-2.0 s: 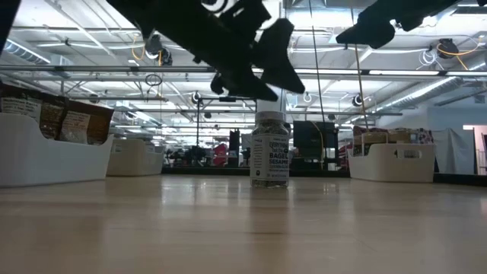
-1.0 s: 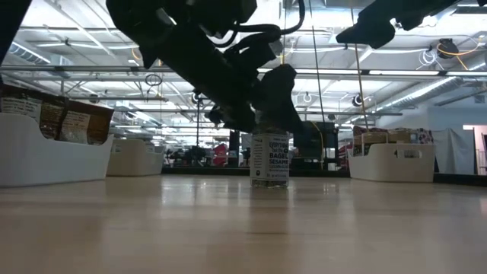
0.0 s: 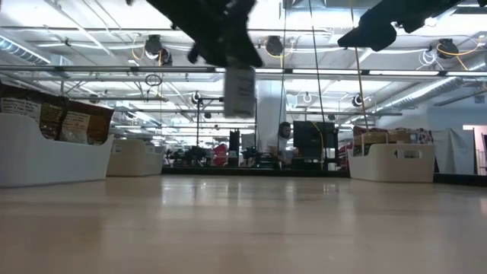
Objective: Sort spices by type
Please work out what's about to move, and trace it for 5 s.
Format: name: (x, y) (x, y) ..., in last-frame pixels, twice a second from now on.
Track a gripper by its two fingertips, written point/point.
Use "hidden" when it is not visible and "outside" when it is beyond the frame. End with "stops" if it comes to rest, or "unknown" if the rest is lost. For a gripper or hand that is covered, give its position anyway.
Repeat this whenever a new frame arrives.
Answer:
bagel sesame seasoning jar: (240, 85) (174, 87) (142, 119) (131, 141) (135, 145) (139, 152) stops
robot's left gripper: (253, 73)/(265, 68) (186, 77)/(197, 78) (149, 108)/(162, 108) (137, 127)/(149, 128) (139, 126)/(152, 127) (145, 138)/(158, 139) (141, 139)/(161, 140) (162, 97)/(180, 91) (226, 29)/(233, 3) outside (315, 10)/outside
robot's right gripper: (361, 22)/(341, 43) (363, 24)/(343, 46) (373, 19)/(348, 42) (368, 31)/(344, 53) (366, 34)/(342, 54) (366, 35)/(342, 54) (366, 35)/(342, 54) (366, 34)/(342, 54) outside/(370, 28) outside outside

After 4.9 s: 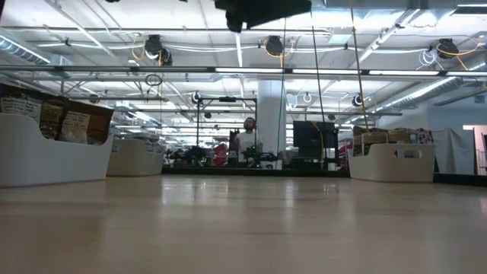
bagel sesame seasoning jar: hidden hidden hidden hidden (307, 150) (299, 151) (295, 152) (295, 152) (292, 152) (271, 117) (204, 70)
robot's left gripper: (313, 4)/outside (317, 14)/outside (316, 18)/outside (313, 30)/(335, 3) (291, 93)/(312, 83) (285, 103)/(305, 95) (285, 110)/(308, 101) (293, 132)/(317, 125) (291, 135)/(313, 131) (287, 108)/(301, 105) (215, 59)/(227, 57)
robot's right gripper: outside outside outside (427, 160)/(427, 160) (336, 163)/(336, 163) (299, 141)/(299, 141) (309, 151)/(309, 151) (309, 151)/(309, 151) (312, 155)/(312, 155) (316, 159)/(316, 159) (320, 162)/(320, 162)

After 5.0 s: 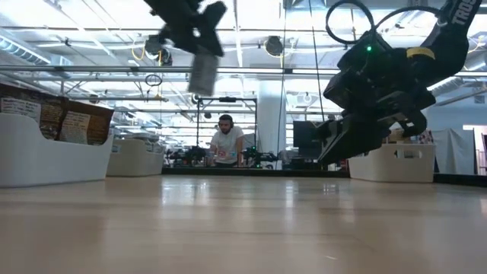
bagel sesame seasoning jar: (204, 70) (142, 104) (133, 122) (126, 138) (125, 143) (125, 146) stops
robot's left gripper: (215, 59)/(227, 57) (151, 90)/(165, 93) (137, 111)/(152, 113) (132, 124)/(148, 126) (130, 131)/(145, 132) (130, 138)/(145, 140) (129, 137)/(148, 140) (140, 112)/(161, 113) (192, 68)/(205, 54) (217, 26)/(222, 5) (183, 34)/(183, 24)
robot's right gripper: (320, 162)/(320, 162) (319, 156)/(319, 156) (318, 155)/(318, 155) (316, 152)/(316, 152) (314, 149)/(314, 149) (314, 149)/(314, 149) (314, 149)/(314, 149) (314, 149)/(314, 149) (306, 74)/(306, 74) (310, 20)/(310, 20) (314, 39)/(314, 39)

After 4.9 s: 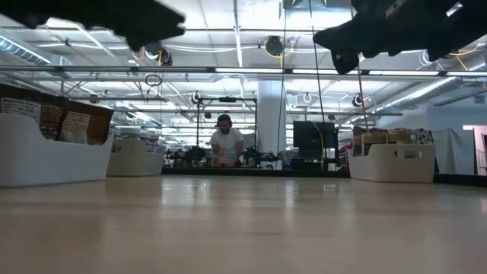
robot's left gripper: (189, 29)/(190, 17) (150, 55)/(150, 49) (136, 63)/(136, 61) (128, 70)/(128, 70) stops
robot's right gripper: (314, 36)/(314, 36) (318, 61)/(318, 61) (331, 82)/(331, 82) (345, 82)/(345, 82) (348, 69)/(348, 69) (349, 73)/(349, 73) (349, 73)/(349, 73) (349, 72)/(349, 72) (396, 39)/(396, 39) (403, 60)/(403, 60) (403, 62)/(403, 62)

